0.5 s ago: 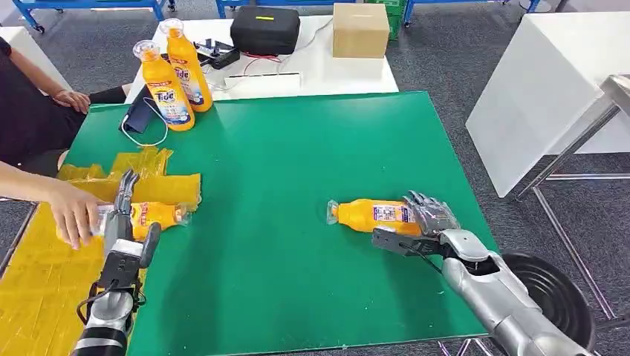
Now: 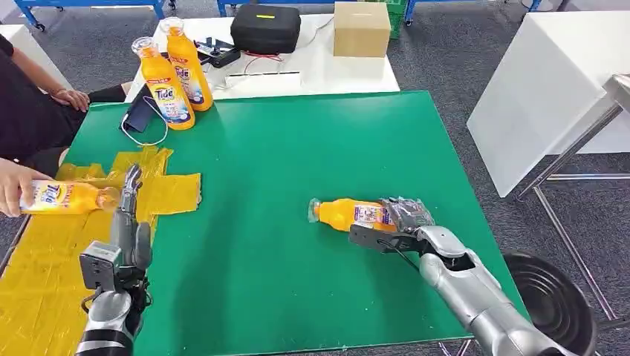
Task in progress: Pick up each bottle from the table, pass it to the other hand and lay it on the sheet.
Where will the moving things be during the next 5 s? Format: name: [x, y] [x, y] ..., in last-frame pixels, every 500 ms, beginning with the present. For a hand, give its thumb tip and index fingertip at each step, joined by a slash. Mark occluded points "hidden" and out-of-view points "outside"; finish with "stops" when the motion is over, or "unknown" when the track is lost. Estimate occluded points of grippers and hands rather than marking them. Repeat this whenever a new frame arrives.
orange detergent bottle: [362, 215] [349, 200] [337, 185] [275, 206] [214, 228] [187, 245] [169, 263] [169, 268] [169, 274] [160, 267] [140, 255]
orange detergent bottle: [61, 198] [57, 167] [53, 136] [80, 121] [108, 106] [135, 101] [155, 98] stops
left robot hand: [145, 224]/[137, 167] [130, 240]/[132, 180] [116, 256]/[127, 193] [151, 265]/[143, 195] [186, 274]/[159, 198] [198, 281]/[170, 199] [203, 286]/[176, 201] [204, 289]/[170, 219] [205, 292]/[163, 237] [196, 278]/[157, 236] [175, 260]/[152, 226]
right robot hand: [379, 234]/[381, 201] [368, 228]/[371, 187] [356, 221]/[360, 173] [305, 240]/[303, 188] [254, 258]/[246, 203] [230, 275]/[219, 219] [215, 293]/[200, 237] [212, 298]/[197, 241] [210, 304]/[193, 244] [216, 306]/[205, 235] [237, 300]/[236, 221]
human hand on the left: [51, 179]/[30, 204] [54, 170]/[55, 187] [57, 160]/[79, 170] [82, 140]/[105, 150] [106, 119]/[132, 130] [120, 85]/[137, 86] [129, 43]/[131, 33] [156, 51]/[164, 45] [182, 58]/[197, 57] [143, 62]/[159, 67] [136, 96]/[159, 116]

